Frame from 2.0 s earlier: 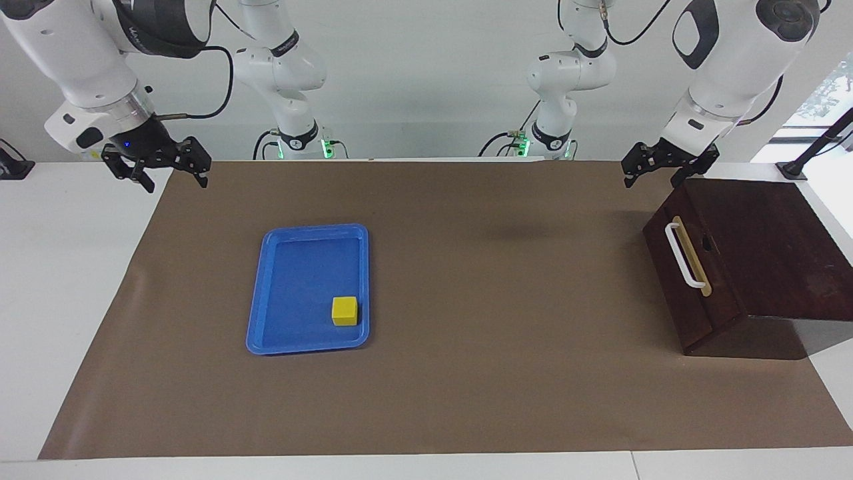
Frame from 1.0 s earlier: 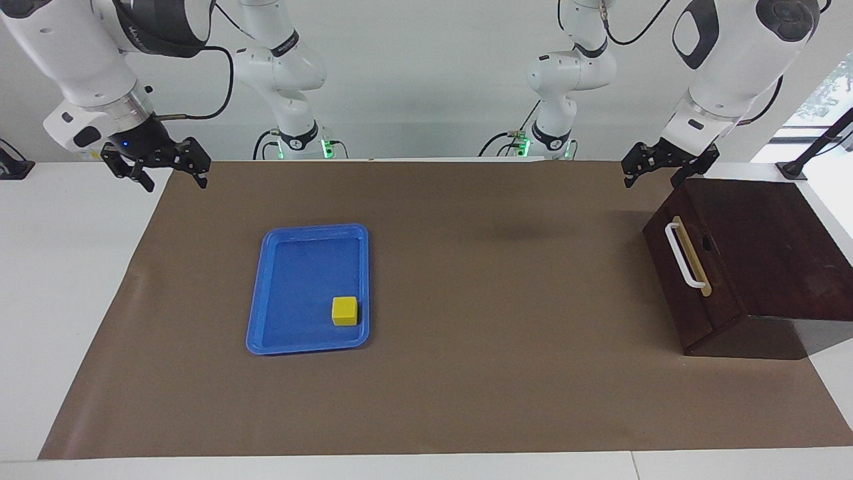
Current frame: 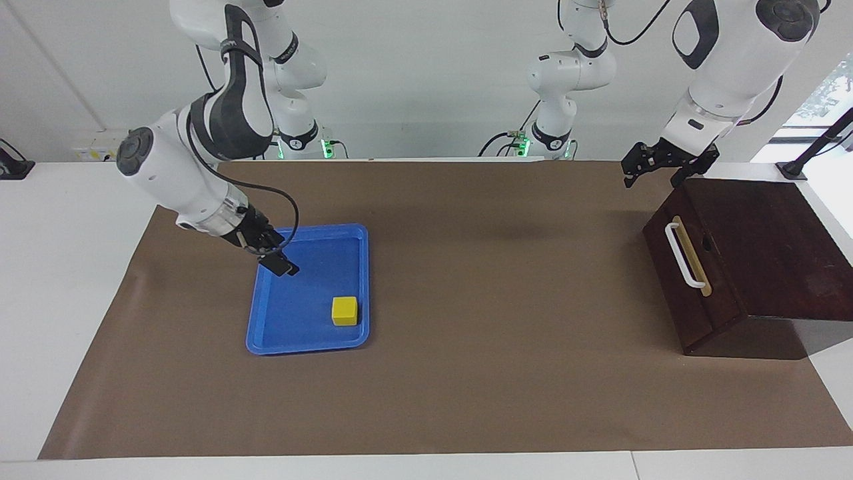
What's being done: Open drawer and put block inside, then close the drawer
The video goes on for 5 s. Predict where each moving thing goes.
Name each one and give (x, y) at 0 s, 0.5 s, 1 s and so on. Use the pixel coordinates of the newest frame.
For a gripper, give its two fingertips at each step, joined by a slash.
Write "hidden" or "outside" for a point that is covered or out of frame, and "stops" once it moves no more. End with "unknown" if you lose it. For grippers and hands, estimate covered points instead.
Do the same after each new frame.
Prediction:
robot's left gripper: (630, 184)/(673, 183) (630, 184)/(673, 183) (630, 184)/(673, 183) (630, 184)/(673, 183) (631, 185)/(674, 184) (647, 208)/(696, 202) (640, 242)/(687, 237) (632, 250)/(677, 246) (641, 249)/(686, 244) (641, 253)/(684, 244) (654, 256)/(697, 245)
robot's right gripper: (279, 242)/(294, 270) (324, 266)/(327, 300) (330, 281)/(331, 316) (332, 287)/(332, 322) (335, 289)/(335, 324) (337, 292)/(337, 327) (341, 291)/(342, 326) (341, 291)/(342, 326) (340, 293)/(341, 327) (346, 303)/(345, 323) (347, 299)/(347, 319)

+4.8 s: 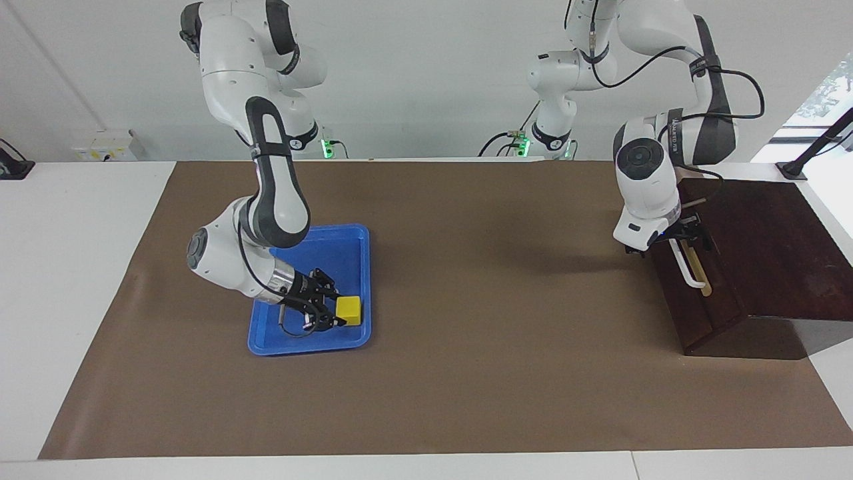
yellow block: (348, 311) (348, 294) (347, 272) (345, 217) (354, 207) stops
wooden drawer with white handle: (734, 259) (734, 259) (734, 259) (734, 259) (734, 259) (734, 259) (734, 259) (729, 259) (712, 259) (696, 259) (687, 259)
robot's left gripper: (646, 254)/(689, 244) (653, 258)/(696, 248) (649, 264)/(692, 255) (648, 266)/(691, 257) (646, 268)/(689, 260) (644, 271)/(687, 265) (644, 271)/(688, 266) (637, 272)/(681, 267) (617, 271)/(660, 268) (601, 270)/(643, 269) (591, 270)/(632, 269)
robot's right gripper: (346, 303)/(346, 323) (347, 291)/(348, 311) (339, 245)/(343, 266) (340, 206)/(343, 227) (351, 196)/(353, 219) stops

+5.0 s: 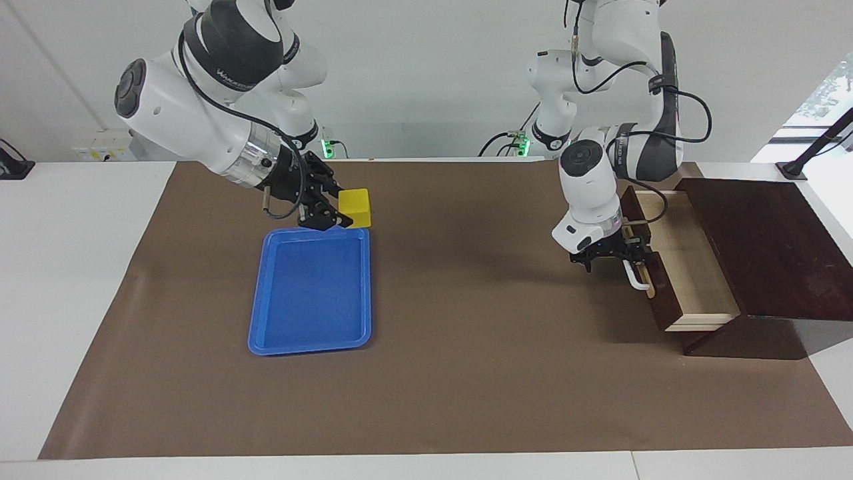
yellow block: (353, 209) (353, 209) (353, 209) (353, 209) (353, 209) (353, 209) (361, 210) (416, 211) (446, 210) (490, 207) (492, 207)
robot's left gripper: (591, 270)/(632, 269) (588, 270)/(630, 269) (586, 270)/(627, 269) (590, 263)/(633, 264) (594, 248)/(640, 249) (603, 230)/(646, 219) (594, 235)/(621, 211) (585, 228)/(591, 196) (553, 235)/(556, 200) (539, 245)/(538, 208) (524, 240)/(521, 203)
robot's right gripper: (349, 200)/(350, 223) (349, 200)/(350, 223) (349, 200)/(350, 223) (349, 200)/(350, 223) (349, 200)/(350, 223) (349, 200)/(350, 223) (351, 201)/(352, 224) (412, 203)/(415, 224) (476, 201)/(480, 221) (482, 200)/(486, 219) (483, 199)/(488, 218)

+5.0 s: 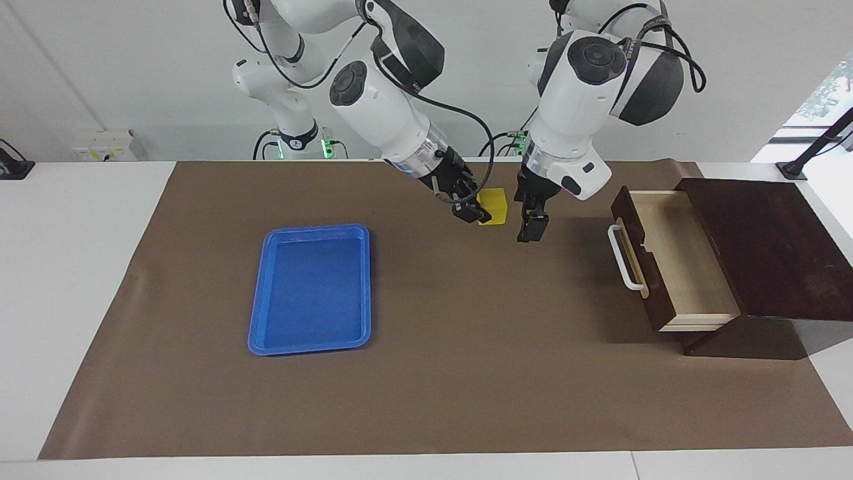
yellow block: (492, 207) (492, 207) (492, 207) (492, 207) (492, 208) (492, 208) (494, 209) (494, 209) (497, 210) (557, 220) (646, 230)
robot's left gripper: (524, 240)/(521, 203) (513, 233)/(509, 196) (506, 229)/(502, 194) (502, 223)/(499, 194) (502, 220)/(499, 198) (502, 220)/(500, 198) (506, 221)/(503, 199) (507, 222)/(504, 200) (508, 222)/(506, 200) (566, 232)/(564, 209) (666, 241)/(663, 219)
robot's right gripper: (483, 199)/(488, 218) (483, 199)/(487, 219) (483, 199)/(487, 219) (483, 199)/(487, 219) (483, 199)/(486, 219) (483, 199)/(487, 219) (481, 193)/(487, 222) (477, 190)/(484, 224) (427, 210)/(425, 250) (323, 225)/(324, 261) (232, 205)/(262, 223)

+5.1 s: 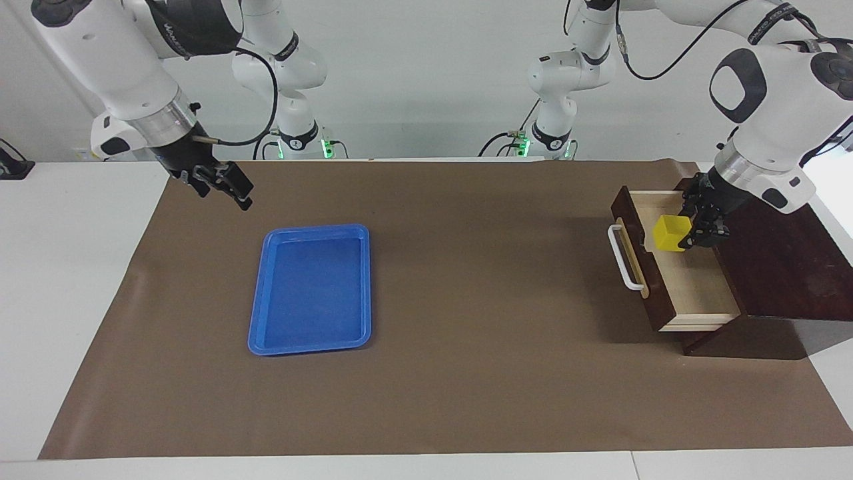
robot's left gripper: (684, 244)/(679, 223) (701, 246)/(695, 226) (694, 247)/(688, 227) (686, 248)/(679, 228) (678, 254)/(670, 234) (674, 255)/(667, 235) (670, 255)/(663, 235) (669, 254)/(662, 234) (676, 256)/(665, 223) (667, 238)/(656, 203) (612, 245)/(605, 210)
robot's right gripper: (212, 196)/(250, 209) (161, 151)/(213, 147) (175, 174)/(223, 171) (168, 178)/(218, 177) stops

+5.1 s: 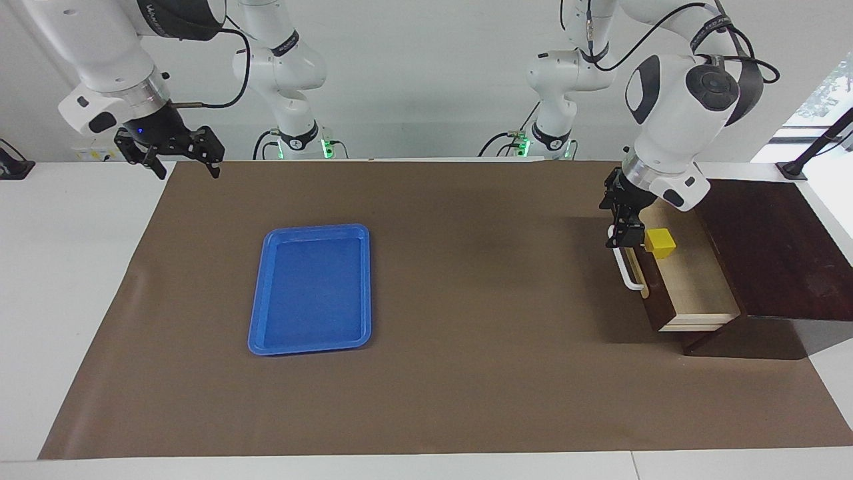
wooden drawer with white handle: (681, 259) (681, 259) (681, 259) (700, 259) (723, 259) (734, 259) stops
robot's left gripper: (612, 251)/(605, 215) (620, 260)/(612, 225) (642, 262)/(634, 229) (666, 261)/(656, 228) (704, 256)/(692, 224) (703, 254)/(694, 222) (701, 223)/(709, 195) (679, 207)/(709, 191) (640, 210)/(677, 199) (655, 198)/(696, 193) (665, 190)/(707, 186)

